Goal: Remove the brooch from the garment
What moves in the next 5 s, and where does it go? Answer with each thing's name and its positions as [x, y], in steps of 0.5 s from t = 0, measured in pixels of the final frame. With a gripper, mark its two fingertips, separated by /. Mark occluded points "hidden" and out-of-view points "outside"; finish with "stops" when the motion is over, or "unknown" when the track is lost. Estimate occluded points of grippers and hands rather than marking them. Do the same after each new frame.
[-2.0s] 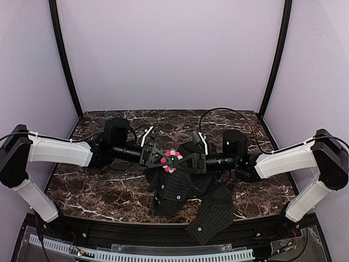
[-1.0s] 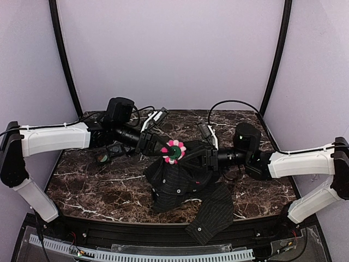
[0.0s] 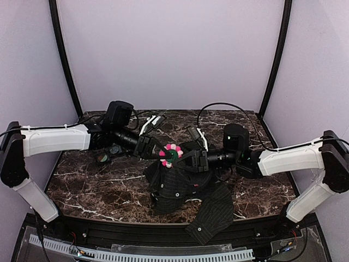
pink flower brooch: [171, 155] [170, 156] [169, 157] [168, 158] [169, 159] [170, 161] [170, 162] [170, 162] [170, 162] [168, 163] [166, 163]
left gripper: [171, 155]/[170, 157] [170, 156]/[168, 158] [169, 157]/[167, 159] [168, 158]/[167, 160] [169, 159]/[168, 162] [170, 161]/[169, 163] [170, 162]/[169, 164] [170, 162]/[169, 164] [170, 162]/[168, 164] [168, 162]/[167, 165] [166, 163]/[165, 165]
right gripper: [174, 162]/[174, 164] [173, 163]/[173, 165] [171, 163]/[172, 165] [171, 162]/[171, 164] [174, 157]/[174, 159] [177, 151]/[177, 153] [176, 159]/[176, 161] [173, 162]/[174, 165] [172, 164]/[173, 167] [170, 165]/[171, 169] [167, 166]/[168, 169]

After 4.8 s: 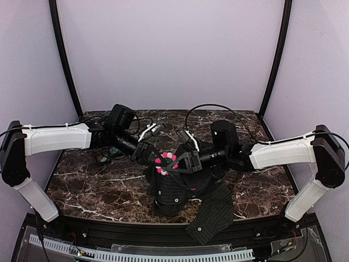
right gripper: [167, 166]/[167, 169] [168, 166]/[169, 170] [169, 166]/[170, 169] [170, 162]/[170, 165] [169, 161]/[170, 164] [171, 160]/[172, 163] [174, 159]/[174, 162] [175, 158]/[176, 162] [173, 158]/[174, 162] stops

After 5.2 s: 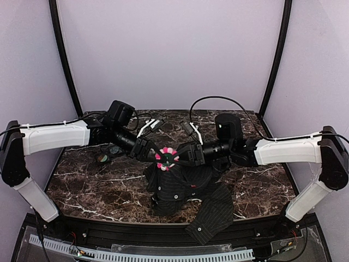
pink flower brooch: [167, 158] [174, 147] [181, 138] [176, 145] stops
left gripper: [166, 159]/[165, 162] [167, 149]/[166, 151] [173, 138]/[173, 140] [182, 148]/[182, 150] [182, 152]/[181, 154] [180, 155]/[179, 157] stops
right gripper: [171, 158]/[171, 161] [177, 147]/[177, 150] [181, 140]/[181, 142] [178, 146]/[178, 148] [178, 148]/[178, 150] [179, 148]/[179, 151] [180, 149]/[180, 152] stops

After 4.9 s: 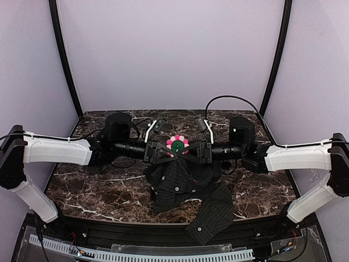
pink flower brooch: [177, 146] [177, 145] [177, 143] [180, 140] [184, 141] [187, 142] [192, 144] [196, 138] [200, 125] [199, 117] [192, 118]
black pinstriped shirt: [191, 186] [191, 186] [191, 186] [191, 185] [192, 185] [192, 185] [191, 180] [172, 180] [176, 185] [180, 187] [183, 185]
left gripper: [178, 156]/[177, 158] [178, 155]/[177, 157] [178, 155]/[177, 157] [176, 155]/[176, 157] [178, 157]/[178, 160] [180, 160]/[180, 162] [174, 151]/[174, 153] [141, 148]/[141, 150] [160, 146]/[159, 148] [169, 140]/[170, 145] [157, 128]/[163, 139]
right gripper: [179, 152]/[179, 154] [178, 149]/[178, 152] [178, 147]/[178, 149] [180, 144]/[180, 146] [183, 145]/[183, 147] [187, 146]/[187, 148] [190, 147]/[190, 149] [195, 142]/[195, 144] [198, 128]/[198, 131] [197, 121]/[197, 123] [191, 121]/[191, 123]

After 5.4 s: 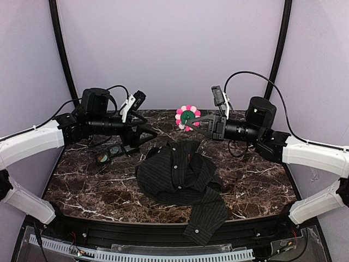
pink flower brooch: [188, 118] [180, 122] [175, 125] [174, 126] [174, 126] [174, 126] [172, 126] stops
left gripper: [148, 120]/[157, 135] [158, 126]/[166, 142] [165, 130]/[173, 147] [166, 130]/[175, 147] [166, 128]/[176, 144] [162, 130]/[171, 144] [162, 131]/[169, 146] [164, 130]/[170, 145] [165, 129]/[171, 142] [169, 133]/[171, 139] [170, 135]/[171, 138]
right gripper: [187, 121]/[187, 123] [179, 126]/[179, 128] [174, 129]/[174, 131] [173, 129]/[173, 131] [173, 129]/[173, 131] [173, 129]/[173, 131] [172, 129]/[172, 132] stops

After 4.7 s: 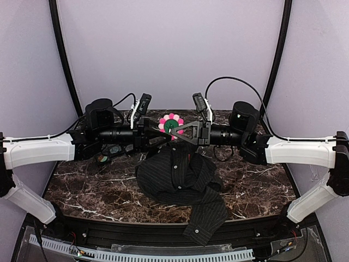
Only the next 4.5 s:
pink flower brooch: [171, 127] [171, 127] [172, 128] [173, 128] [175, 127] [175, 134] [174, 139] [174, 139] [176, 137] [171, 130]
left gripper: [170, 135]/[171, 138] [171, 135]/[171, 138] [171, 135]/[171, 137] [169, 133]/[171, 138] [164, 129]/[169, 140] [168, 131]/[170, 137] [173, 136]/[173, 139] [173, 139]/[173, 141] [174, 138]/[174, 140] [170, 130]/[170, 132]
right gripper: [171, 130]/[171, 132] [171, 130]/[171, 132] [171, 131]/[171, 133] [173, 132]/[173, 134] [175, 130]/[175, 132] [175, 137]/[175, 139] [174, 143]/[174, 145] [174, 142]/[174, 145] [176, 142]/[176, 144] [175, 146]/[175, 148]

